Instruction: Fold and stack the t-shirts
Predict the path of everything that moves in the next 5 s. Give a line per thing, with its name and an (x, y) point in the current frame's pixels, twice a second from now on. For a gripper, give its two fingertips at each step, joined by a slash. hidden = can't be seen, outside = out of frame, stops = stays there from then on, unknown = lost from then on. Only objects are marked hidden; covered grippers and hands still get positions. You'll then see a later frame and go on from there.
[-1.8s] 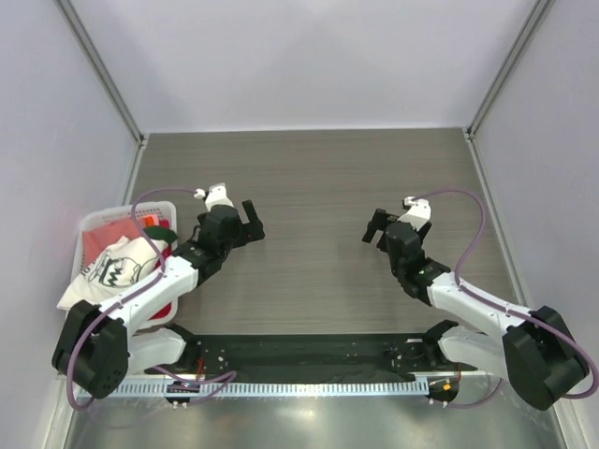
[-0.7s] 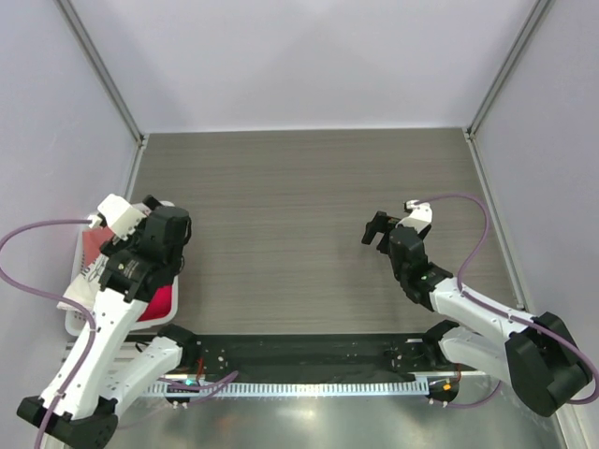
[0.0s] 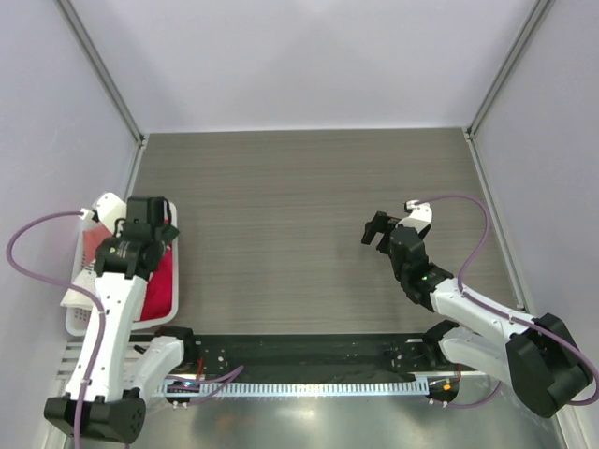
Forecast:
cream t-shirt with green sleeves: (118, 268) (266, 194) (296, 252) (308, 276) (308, 276) (308, 276) (306, 275) (337, 207) (353, 173) (320, 217) (293, 210)
robot's left gripper: (150, 243)/(150, 242) (240, 178)/(240, 178) (295, 189)/(314, 184) (266, 226)/(297, 225) (249, 252)/(279, 252) (248, 277)/(275, 276) (269, 283)/(269, 283) (271, 203)/(272, 203) (260, 155)/(260, 155) (178, 179)/(178, 179) (144, 156)/(144, 156)
robot's right gripper: (368, 224)/(397, 231) (374, 225)/(404, 234) (402, 220)/(430, 238) (352, 239)/(369, 239) (320, 263)/(334, 254) (326, 270)/(337, 265) (332, 263)/(332, 263) (382, 176)/(382, 176) (451, 127)/(451, 127) (435, 178)/(435, 178) (406, 192)/(406, 192)

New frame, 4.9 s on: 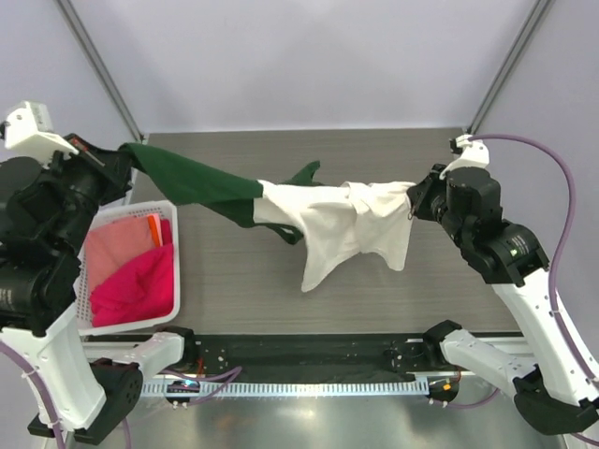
cream t-shirt with green sleeves: (294, 208) (287, 225) (281, 239) (282, 240) (278, 244) (272, 250) (273, 252) (273, 252) (273, 252) (278, 239) (283, 216)
robot's left gripper: (133, 150)/(133, 149) (181, 171)/(182, 170) (189, 169)/(189, 169) (187, 174)/(188, 174) (187, 179)/(187, 178) (200, 178)/(200, 178) (203, 188)/(203, 187) (199, 190)/(200, 190) (199, 189)/(199, 189) (199, 189)/(199, 189) (181, 154)/(182, 154)
robot's right gripper: (410, 190)/(410, 190) (358, 217)/(384, 219) (312, 285)/(332, 274) (304, 294)/(321, 277) (304, 290)/(304, 290) (319, 248)/(340, 242) (296, 270)/(312, 260) (279, 264)/(299, 257) (294, 262)/(297, 261) (325, 233)/(325, 233) (378, 150)/(378, 150)

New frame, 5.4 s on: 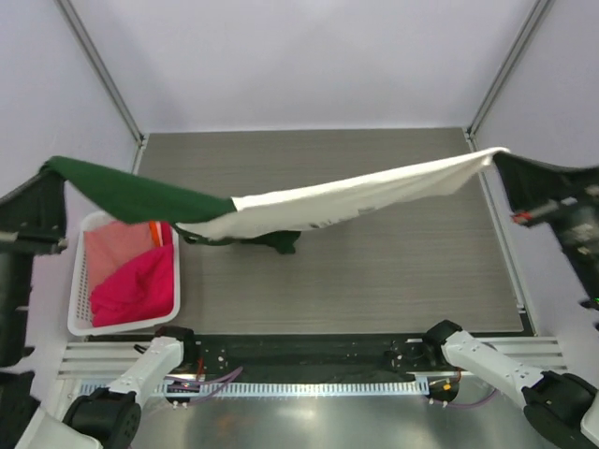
cream t-shirt with green sleeves: (257, 200) (286, 231) (300, 206) (293, 166) (295, 167) (302, 197) (303, 207) (304, 203) (304, 199) (303, 196) (302, 194)
robot's left gripper: (65, 158)/(65, 157) (101, 105)/(101, 105) (192, 59)/(192, 59) outside (215, 179)/(216, 179) (225, 243)/(225, 243) (223, 232)/(223, 231) (224, 193)/(225, 193) (235, 169)/(236, 169) (246, 152)/(246, 152) (242, 143)/(242, 143)
robot's right gripper: (491, 147)/(491, 147) (489, 150)/(489, 150) (406, 111)/(406, 111) (461, 50)/(461, 50) (411, 184)/(411, 184) (415, 235)/(415, 235) (415, 254)/(415, 254) (422, 246)/(422, 246) (421, 234)/(421, 234) (418, 230)/(418, 230) (417, 219)/(417, 219)

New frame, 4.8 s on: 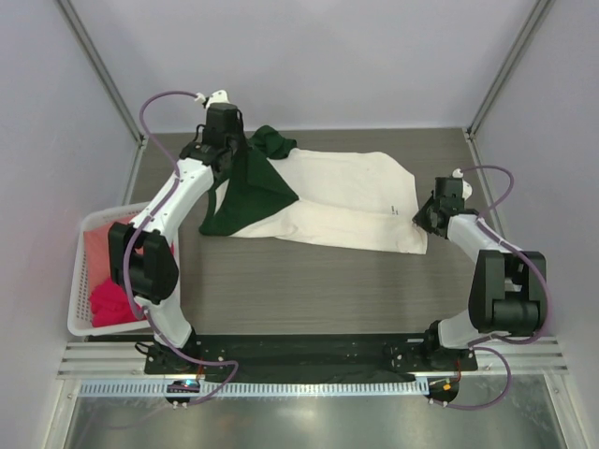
cream t-shirt with green sleeves: (302, 195) (302, 194) (302, 194) (302, 194) (302, 194) (305, 192) (315, 182) (313, 204) (310, 232) (308, 236) (306, 241)
robot's left gripper: (243, 143)/(243, 143) (244, 143)/(244, 143) (226, 166)/(251, 157) (206, 220)/(226, 204) (209, 239)/(224, 223) (225, 229)/(226, 228) (222, 198)/(223, 198) (207, 259)/(207, 258) (205, 272)/(205, 271) (217, 189)/(218, 188) (194, 273)/(195, 272)
robot's right gripper: (418, 222)/(418, 222) (412, 210)/(416, 213) (415, 224)/(428, 237) (413, 243)/(421, 256) (416, 243)/(416, 243) (417, 243)/(417, 243) (430, 207)/(430, 208) (430, 251)/(430, 251) (434, 270)/(434, 270) (437, 259)/(437, 259) (438, 258)/(438, 258)

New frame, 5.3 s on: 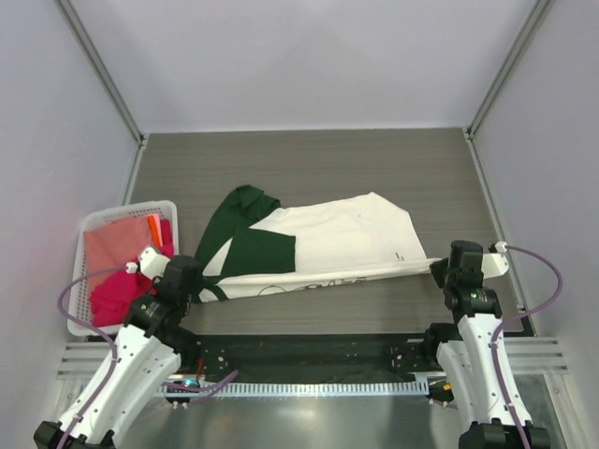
cream t-shirt with green sleeves: (305, 245) (305, 243) (313, 202) (318, 160) (315, 172) (309, 209) (307, 221) stops
robot's left gripper: (195, 278)/(196, 278) (200, 271)/(201, 271) (204, 161)/(204, 161) (182, 108)/(182, 108) (206, 221)/(206, 221) (200, 249)/(201, 249) (180, 247)/(199, 222) (214, 178)/(236, 158) (232, 151)/(252, 135) (234, 150)/(252, 136) (241, 148)/(255, 134)
robot's right gripper: (436, 266)/(436, 266) (435, 269)/(435, 269) (440, 160)/(440, 160) (459, 102)/(459, 103) (425, 221)/(425, 221) (437, 251)/(440, 257) (444, 215)/(458, 235) (419, 189)/(432, 201) (409, 173)/(422, 183) (410, 177)/(413, 179) (410, 179)/(410, 179)

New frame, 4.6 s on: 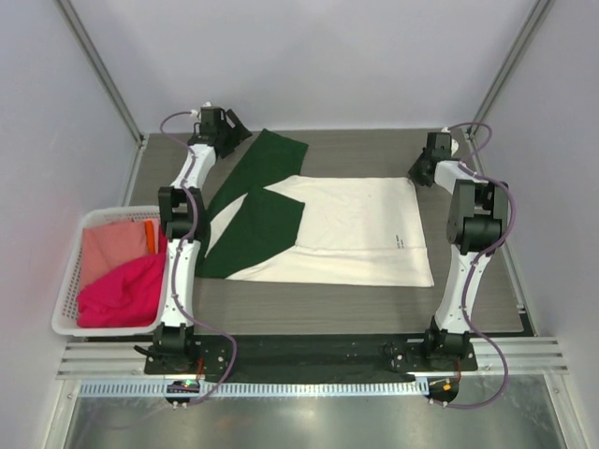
cream t-shirt with green sleeves: (307, 221) (307, 221) (307, 221) (307, 221) (307, 221) (307, 221) (307, 222) (307, 224) (310, 232) (311, 240) (312, 246)
robot's left gripper: (236, 148)/(252, 134) (243, 148)/(256, 135) (254, 148)/(262, 139) (262, 148)/(262, 148) (261, 147)/(261, 147) (258, 147)/(258, 147) (255, 138)/(255, 138) (252, 143)/(252, 143) (239, 167)/(239, 167) (224, 190)/(224, 190) (218, 217)/(219, 217)
robot's right gripper: (410, 178)/(411, 179) (410, 179)/(410, 179) (411, 181)/(411, 181) (407, 180)/(418, 187) (412, 182)/(412, 182) (412, 183)/(412, 183) (413, 178)/(413, 178) (413, 185)/(413, 185) (421, 196)/(421, 196) (428, 204)/(428, 204) (430, 227)/(430, 227)

